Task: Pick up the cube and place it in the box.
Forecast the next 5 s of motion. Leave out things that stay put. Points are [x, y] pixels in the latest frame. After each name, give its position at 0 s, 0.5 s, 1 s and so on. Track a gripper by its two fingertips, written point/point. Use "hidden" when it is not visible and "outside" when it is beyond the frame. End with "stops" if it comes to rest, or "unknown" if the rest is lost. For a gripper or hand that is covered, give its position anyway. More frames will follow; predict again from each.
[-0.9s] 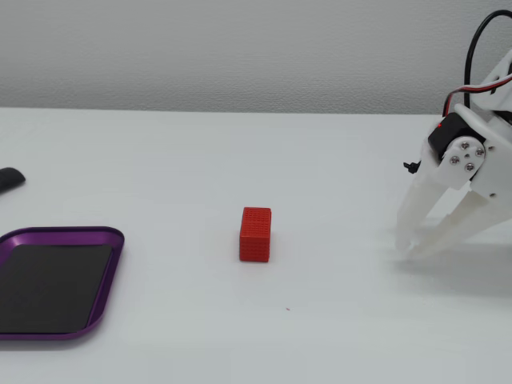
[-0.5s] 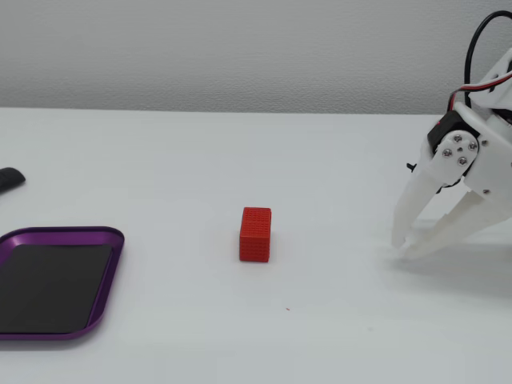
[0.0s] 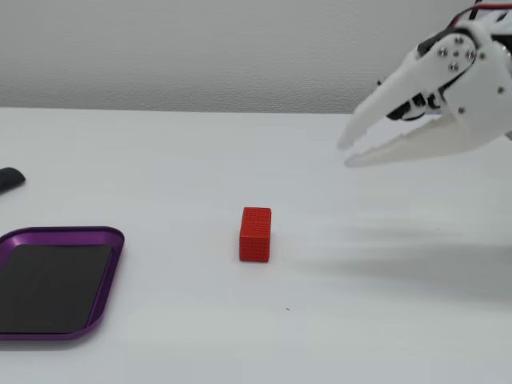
red block: [255, 234] [255, 234] [255, 234] [255, 234] [255, 234] [275, 234] [250, 163] [142, 172] [80, 233] [60, 277] [59, 295]
white gripper: [341, 147]/[346, 164] [286, 140]/[345, 166] [246, 179]/[328, 200] [232, 214]/[311, 228] [230, 226]/[301, 239] [253, 227]/[299, 237] [226, 153]/[273, 163] [118, 152]/[169, 174] [56, 214]/[109, 233] [52, 246]/[109, 261] [62, 189]/[134, 207]

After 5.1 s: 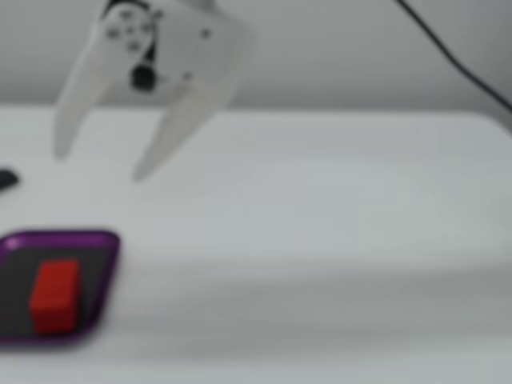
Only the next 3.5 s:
white gripper: [61, 158]/[138, 178] outside [302, 46]/[374, 90] [337, 124]/[385, 155] [371, 202]/[396, 219] [393, 250]/[403, 259] [396, 253]/[403, 262] [398, 255]/[404, 265]

